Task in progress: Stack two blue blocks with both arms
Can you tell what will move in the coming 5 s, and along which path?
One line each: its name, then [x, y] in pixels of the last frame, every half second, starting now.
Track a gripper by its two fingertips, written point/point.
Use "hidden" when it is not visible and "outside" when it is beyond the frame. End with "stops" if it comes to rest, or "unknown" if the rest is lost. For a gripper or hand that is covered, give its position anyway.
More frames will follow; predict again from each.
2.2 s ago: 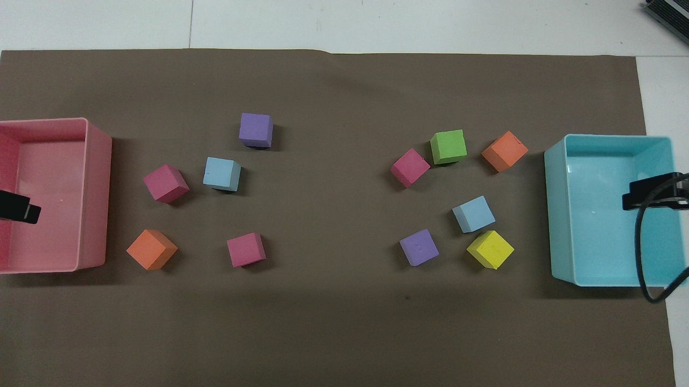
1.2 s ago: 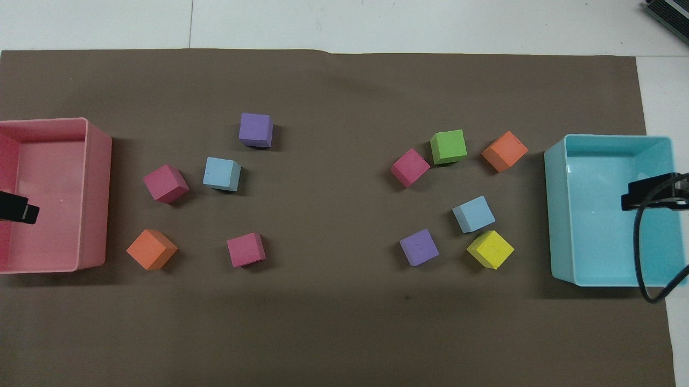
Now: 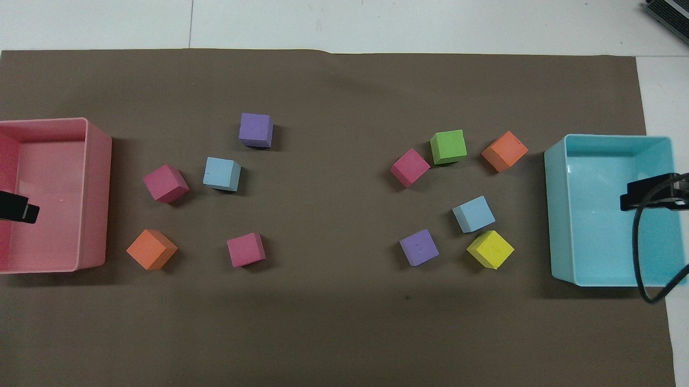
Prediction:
robot's right gripper: outside/[628, 203] [677, 204]/[613, 198] [624, 194]/[566, 193] [580, 184]/[528, 195] [548, 175]/[503, 191] [533, 174]/[490, 191] [502, 175]/[466, 197] [486, 185]/[455, 206] [484, 199]/[454, 219] [487, 204]/[457, 223] [482, 210]/[461, 223]

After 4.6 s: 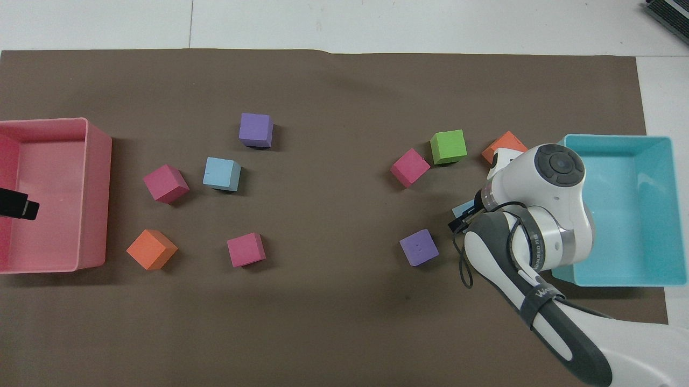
light blue block: [474, 214] [474, 214] [475, 211] [476, 202] [464, 194] [430, 195] [388, 195] [353, 198] [338, 202] [334, 206] [331, 211]
robot's right gripper: [487, 205]/[457, 224] [482, 210]/[463, 222] [483, 210]/[464, 221] [489, 198]/[468, 206] [479, 191]/[455, 196] [441, 195]/[416, 200] [396, 196]/[372, 197] [356, 198]/[332, 199] [348, 202]/[325, 204] [343, 204]/[321, 206] [341, 208]/[319, 212]

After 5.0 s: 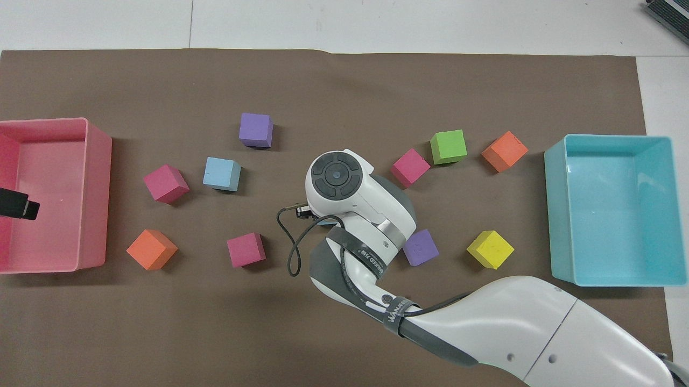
robot's left gripper: [17, 209]/outside [17, 209]/outside [17, 209]/outside [17, 209]/outside [17, 209]/outside [17, 209]/outside [18, 207]/outside [44, 189]/outside [115, 148]/[54, 140] [184, 143]/[134, 136] [213, 154]/[169, 150]
robot's right gripper: [341, 208]/[319, 212] [341, 210]/[320, 214] [342, 211]/[320, 214] [347, 209]/[314, 215] [348, 205]/[309, 211] [359, 190]/[318, 192] [397, 179]/[354, 176] [395, 190]/[373, 189] [372, 199]/[372, 199] [372, 210]/[372, 210] [368, 214]/[368, 214]

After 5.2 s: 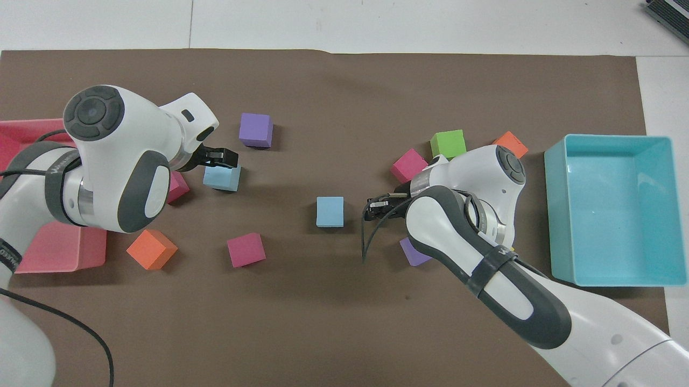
light blue block: [222, 174] [222, 174] [222, 174] [222, 174] [222, 174] [222, 174] [220, 172] [227, 174] [270, 184] [308, 194] [327, 201]
robot's left gripper: [221, 160]/[179, 157] [232, 163]/[192, 161] [235, 166]/[196, 165] [234, 175]/[196, 173] [232, 174]/[198, 173] [228, 174]/[204, 173] [227, 172]/[204, 171] [230, 173]/[204, 173] [277, 183]/[250, 186] [309, 191]/[283, 195] [333, 197]/[307, 201]

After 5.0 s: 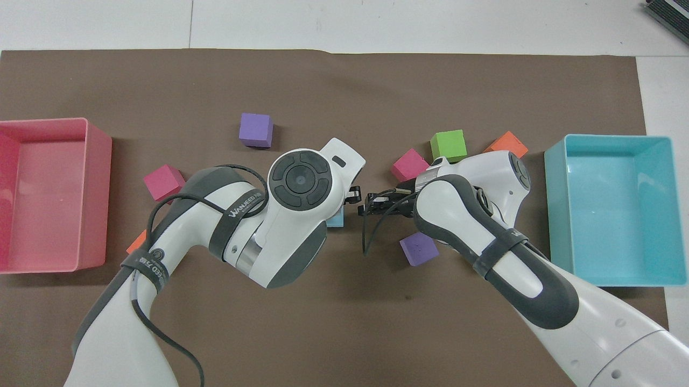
robot's left gripper: [333, 197]/[307, 201] [335, 200]/[309, 204] [337, 205]/[312, 208] [338, 207]/[313, 210] [338, 207]/[312, 210] [345, 206]/[305, 210] [342, 199]/[299, 202] [295, 189]/[247, 190] [207, 173]/[153, 171] [96, 175]/[32, 167] [36, 186]/outside
robot's right gripper: [361, 211]/[361, 211] [361, 211]/[361, 210] [361, 210]/[361, 210] [361, 210]/[361, 210] [361, 210]/[361, 210] [361, 210]/[361, 210] [361, 210]/[361, 210] [361, 209]/[361, 209] [362, 203]/[361, 203] [383, 190]/[383, 190] [440, 170]/[423, 173]

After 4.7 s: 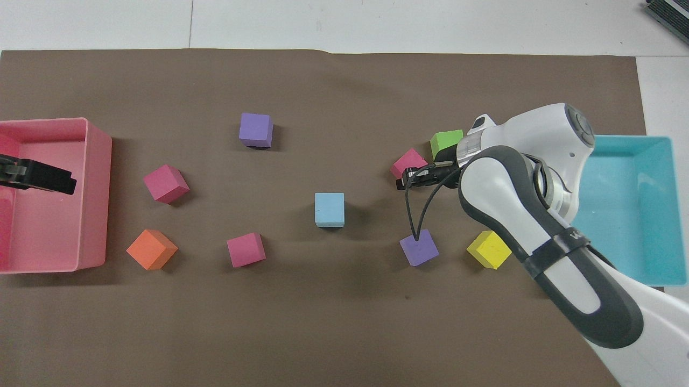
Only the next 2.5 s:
robot's left gripper: [62, 182]/outside [34, 190]/outside [33, 196]/outside [29, 203]/outside stops
robot's right gripper: [402, 184]/[400, 184] [461, 165]/[438, 169] [519, 149]/[476, 159] [594, 152]/[543, 159] [669, 169]/[610, 173] [675, 191]/[615, 191]

